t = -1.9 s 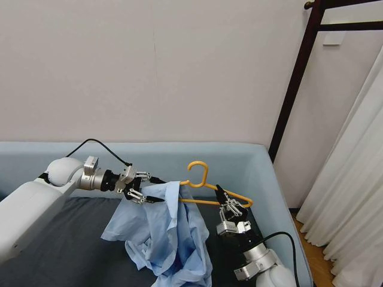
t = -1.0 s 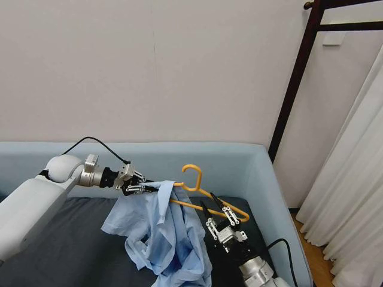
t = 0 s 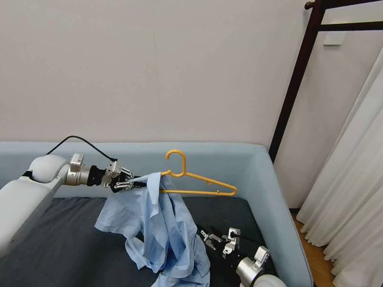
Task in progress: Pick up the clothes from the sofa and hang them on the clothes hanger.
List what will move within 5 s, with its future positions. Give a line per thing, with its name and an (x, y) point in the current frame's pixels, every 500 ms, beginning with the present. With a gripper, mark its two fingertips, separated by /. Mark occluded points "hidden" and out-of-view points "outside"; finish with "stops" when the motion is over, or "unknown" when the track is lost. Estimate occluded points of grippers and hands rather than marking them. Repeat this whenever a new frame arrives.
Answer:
light blue shirt: (157, 228) (157, 228) (156, 227) (157, 226) (159, 223) (161, 218) (163, 213) (168, 207) (174, 206) (175, 211) (173, 207)
yellow plastic hanger: (183, 179) (183, 179) (182, 178) (182, 177) (180, 173) (178, 167) (180, 166) (191, 158) (194, 159) (191, 172) (184, 169)
robot's left gripper: (148, 183)/(148, 184) (148, 182)/(148, 183) (147, 179)/(147, 181) (149, 179)/(149, 181) (144, 179)/(144, 180) (142, 168)/(142, 169) (138, 165)/(138, 167) (155, 154)/(155, 155) (157, 156)/(157, 158) (154, 164)/(153, 165) (146, 156)/(145, 157)
robot's right gripper: (210, 229)/(199, 227) (199, 226)/(192, 222) (194, 227)/(191, 226) (194, 227)/(193, 227) (213, 200)/(213, 200) (215, 202)/(215, 202) (221, 191)/(221, 191) (229, 181)/(229, 181) (239, 169)/(239, 169) (233, 171)/(233, 171) (231, 168)/(231, 168)

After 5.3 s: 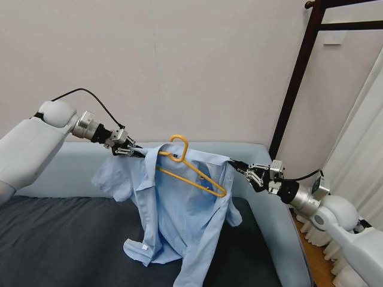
light blue shirt: (171, 204) (176, 203) (211, 204) (206, 211) (204, 216) (204, 214) (203, 211) (206, 216) (209, 222) (207, 225) (206, 222)
yellow plastic hanger: (180, 167) (183, 164) (200, 154) (200, 163) (201, 169) (200, 168) (199, 164) (203, 171) (206, 178) (206, 186) (208, 183)
robot's left gripper: (147, 155)/(146, 156) (149, 151)/(148, 152) (168, 163)/(168, 164) (167, 175)/(167, 176) (168, 168)/(168, 170) (167, 165)/(167, 167) (162, 158)/(162, 159) (168, 166)/(168, 168) (170, 173)/(170, 174) (172, 175)/(172, 176) (171, 172)/(170, 175)
robot's right gripper: (232, 161)/(232, 162) (220, 158)/(220, 158) (218, 168)/(218, 168) (210, 184)/(210, 184) (200, 209)/(200, 209) (208, 211)/(207, 214) (221, 196)/(213, 217) (255, 163)/(243, 187) (244, 182)/(237, 201) (240, 197)/(238, 203) (239, 202)/(239, 204)

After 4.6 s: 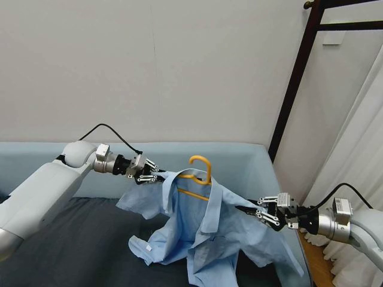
light blue shirt: (207, 226) (206, 221) (215, 200) (237, 183) (246, 171) (247, 175) stops
yellow plastic hanger: (206, 188) (208, 181) (217, 148) (233, 121) (236, 110) (239, 112) stops
robot's left gripper: (172, 177)/(172, 178) (169, 163)/(169, 170) (157, 143)/(166, 160) (163, 165)/(179, 183) (178, 162)/(196, 178) (194, 144)/(213, 153) (207, 139)/(217, 142) (222, 128)/(223, 128) (221, 145)/(223, 146) (196, 144)/(212, 151) (218, 149)/(235, 160)
robot's right gripper: (239, 202)/(238, 206) (239, 198)/(238, 199) (247, 169)/(246, 171) (262, 140)/(261, 141) (266, 130)/(264, 131) (268, 131)/(266, 132) (267, 134)/(265, 135) (268, 134)/(266, 135) (268, 133)/(266, 134) stops

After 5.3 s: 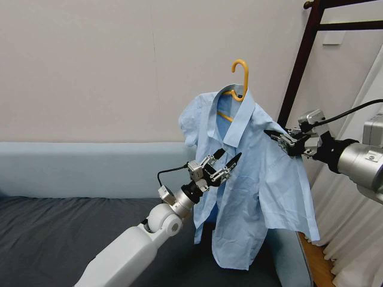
light blue shirt: (246, 173) (246, 170) (247, 168) (254, 170) (275, 169) (302, 161) (317, 153) (313, 142) (310, 132) (306, 124) (305, 124)
yellow plastic hanger: (241, 110) (242, 106) (243, 104) (252, 104) (284, 101) (325, 94) (348, 85) (343, 73) (338, 62) (331, 57) (327, 59)
robot's left gripper: (228, 149)/(239, 155) (221, 142)/(221, 142) (219, 116)/(219, 116) (211, 135)/(214, 136) (188, 160)/(203, 166) (179, 161)/(200, 171) (175, 162)/(197, 172) (172, 162)/(193, 172) (170, 163)/(191, 172) (166, 163)/(187, 171) (160, 161)/(181, 169)
robot's right gripper: (269, 130)/(267, 131) (269, 130)/(267, 131) (272, 124)/(270, 125) (277, 125)/(274, 126) (306, 131)/(304, 132) (352, 121)/(349, 122) (382, 116)/(379, 116) (364, 100)/(361, 101) (348, 85)/(345, 86) (333, 67)/(331, 68) (330, 71)/(328, 71)

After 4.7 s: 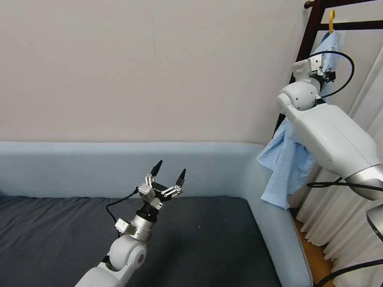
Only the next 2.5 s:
yellow plastic hanger: (327, 56) (327, 62) (324, 64) (322, 66) stops
robot's left gripper: (162, 163)/(184, 171) (159, 161)/(180, 168) (152, 163)/(172, 170) (148, 168)/(169, 172) (134, 199)/(160, 200) (120, 215)/(147, 212)
robot's right gripper: (330, 69)/(328, 70) (327, 75)/(324, 75) (318, 70)/(310, 71) (298, 109)/(275, 111) (310, 193)/(280, 194) (325, 243)/(288, 234)

